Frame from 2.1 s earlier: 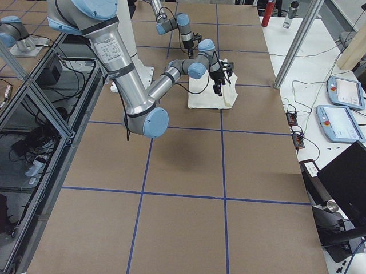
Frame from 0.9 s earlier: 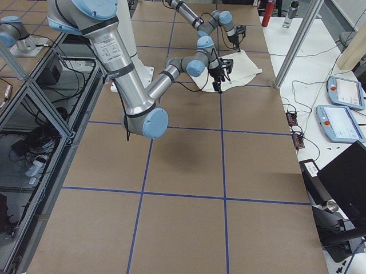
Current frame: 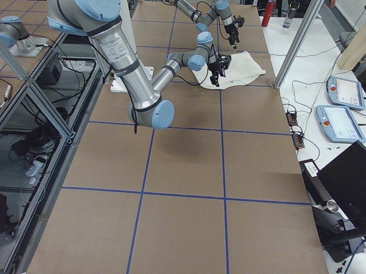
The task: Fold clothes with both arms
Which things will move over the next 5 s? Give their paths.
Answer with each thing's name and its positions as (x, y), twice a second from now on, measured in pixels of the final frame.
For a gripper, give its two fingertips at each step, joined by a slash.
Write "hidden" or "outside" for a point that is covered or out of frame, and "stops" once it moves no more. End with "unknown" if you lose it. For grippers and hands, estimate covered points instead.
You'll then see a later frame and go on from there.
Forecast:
cream shirt: (228, 71) (228, 71) (228, 71) (228, 71) (228, 71) (226, 72) (224, 75) (221, 77) (217, 80) (212, 82) (208, 84)
robot's left gripper: (238, 43)/(235, 49) (227, 42)/(225, 46) (225, 44)/(223, 48) (224, 44)/(222, 48) (224, 44)/(222, 48) (224, 44)/(222, 48) (223, 44)/(221, 47) (223, 43)/(221, 47) (223, 43)/(221, 47) (223, 43)/(221, 47) (219, 41)/(217, 45)
robot's right gripper: (222, 76)/(218, 86) (224, 77)/(220, 84) (219, 81)/(217, 87) (217, 84)/(215, 88) (215, 86)/(214, 90) (215, 87)/(213, 90) (213, 87)/(213, 87) (202, 88)/(202, 88) (187, 92)/(187, 92) (185, 89)/(184, 94) (182, 84)/(182, 93)

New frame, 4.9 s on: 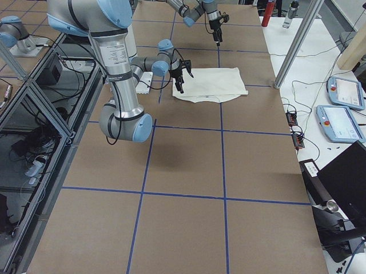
robot's left gripper: (221, 42)/(219, 46) (214, 36)/(211, 40) stops
robot's right gripper: (183, 84)/(183, 93) (179, 82)/(181, 91) (178, 78)/(181, 86) (180, 72)/(185, 80) (176, 75)/(182, 82) (172, 80)/(180, 84) (173, 87)/(180, 90) (174, 92)/(179, 94) (178, 94)/(179, 94) (178, 96)/(179, 96) (172, 99)/(174, 103)

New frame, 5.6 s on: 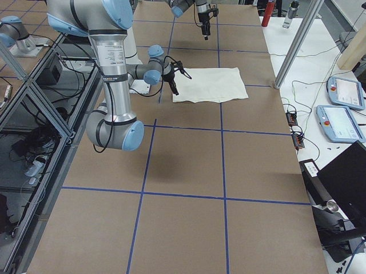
robot's left gripper: (209, 36)/(206, 40) (195, 43)/(195, 45) (183, 53)/(185, 54) (175, 62)/(178, 63) (173, 67)/(176, 68) (173, 68)/(176, 70) (173, 70)/(176, 71) stops
robot's right gripper: (174, 85)/(178, 95) (181, 78)/(180, 91) (187, 80)/(184, 93) (190, 82)/(186, 95) (190, 82)/(186, 95) (190, 82)/(186, 95) (190, 82)/(186, 96) (190, 83)/(187, 96) (191, 86)/(187, 98) (191, 86)/(185, 94) (183, 89)/(176, 96)

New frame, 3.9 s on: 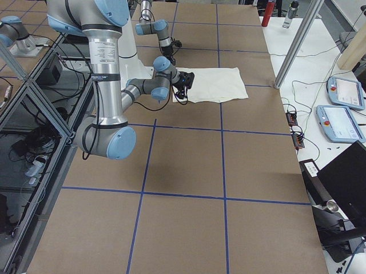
cream shirt: (209, 85) (209, 85) (209, 85) (209, 85) (209, 85) (209, 85) (209, 85) (209, 84) (210, 83) (200, 80) (190, 78)
robot's left gripper: (174, 71)/(175, 71) (174, 71)/(175, 71) (175, 70)/(175, 70) (176, 70)/(176, 70) (176, 70)/(176, 70) (175, 70)/(176, 70) (175, 70)/(176, 70) (175, 70)/(176, 70) (175, 65)/(175, 65) (167, 44)/(167, 44) (172, 44)/(172, 44)
robot's right gripper: (191, 85)/(187, 98) (192, 86)/(187, 96) (185, 88)/(178, 96) (180, 89)/(172, 96) (180, 92)/(172, 98) (180, 93)/(173, 99) (180, 93)/(173, 98) (177, 95)/(177, 95) (178, 87)/(178, 88) (168, 70)/(167, 71) (171, 70)/(171, 71)

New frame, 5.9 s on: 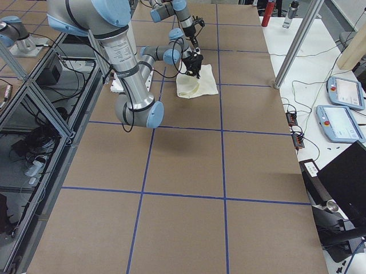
robot's left gripper: (198, 52)/(198, 52) (207, 55)/(207, 55) (210, 59)/(211, 59) (209, 56)/(210, 60) (208, 49)/(207, 55) (207, 49)/(207, 54) (207, 50)/(206, 55) (201, 56)/(200, 60) (194, 61)/(193, 64) (193, 64)/(193, 64) (191, 62)/(191, 62)
robot's right gripper: (199, 78)/(199, 78) (206, 82)/(206, 82) (209, 86)/(209, 86) (210, 79)/(206, 86) (203, 78)/(199, 87) (209, 86)/(206, 94) (225, 90)/(221, 98) (230, 85)/(227, 94) stops

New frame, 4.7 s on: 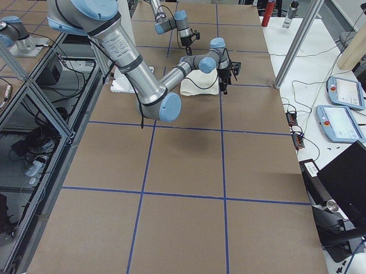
robot's left gripper: (192, 63)/(192, 63) (188, 64)/(188, 64) (185, 64)/(185, 64) (183, 58)/(182, 60) (181, 58)/(180, 60) (181, 63)/(181, 64) (180, 63)/(181, 66) (180, 64)/(181, 66) (179, 61)/(180, 64) (184, 46)/(182, 51) (204, 17)/(199, 24)
robot's right gripper: (229, 85)/(226, 94) (229, 86)/(225, 95) (229, 86)/(225, 95) (228, 85)/(225, 94) (228, 85)/(224, 94) (228, 85)/(224, 94) (228, 85)/(224, 94) (227, 85)/(224, 95) (226, 85)/(223, 94) (224, 90)/(224, 100) (227, 124)/(234, 137)

